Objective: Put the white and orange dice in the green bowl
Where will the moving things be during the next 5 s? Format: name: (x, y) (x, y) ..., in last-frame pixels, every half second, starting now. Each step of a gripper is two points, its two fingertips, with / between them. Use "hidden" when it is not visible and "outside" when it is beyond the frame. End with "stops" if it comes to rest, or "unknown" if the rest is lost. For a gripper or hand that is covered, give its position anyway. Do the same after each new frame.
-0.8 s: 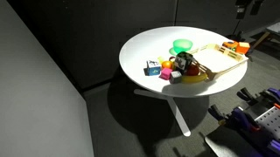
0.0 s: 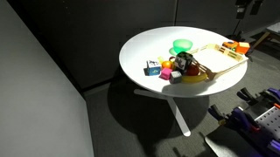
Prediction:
gripper: (254, 15)/(241, 19) (240, 17)/(227, 22) (219, 23)/(207, 28) (204, 29)/(194, 35) (196, 34)/(186, 40) (195, 34)/(185, 40) (192, 38)/(182, 43) (189, 44)/(180, 50) (188, 48)/(179, 54) (188, 52)/(179, 58) (187, 54)/(181, 58)

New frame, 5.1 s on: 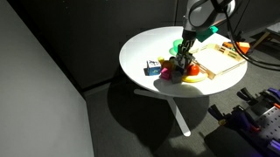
black and white patterned soft cube: (184, 60) (189, 49) (191, 40) (189, 39) (188, 38) (186, 39) (184, 41) (181, 44) stops
gripper: (186, 54)/(181, 57) (190, 44)/(188, 46) (192, 36)/(190, 37) (191, 34)/(188, 35) (190, 35)/(188, 35) (189, 33)/(187, 33) (191, 32)/(186, 33) (194, 29)/(183, 32) (193, 28)/(181, 31) (195, 25)/(183, 28) (206, 24)/(192, 28)

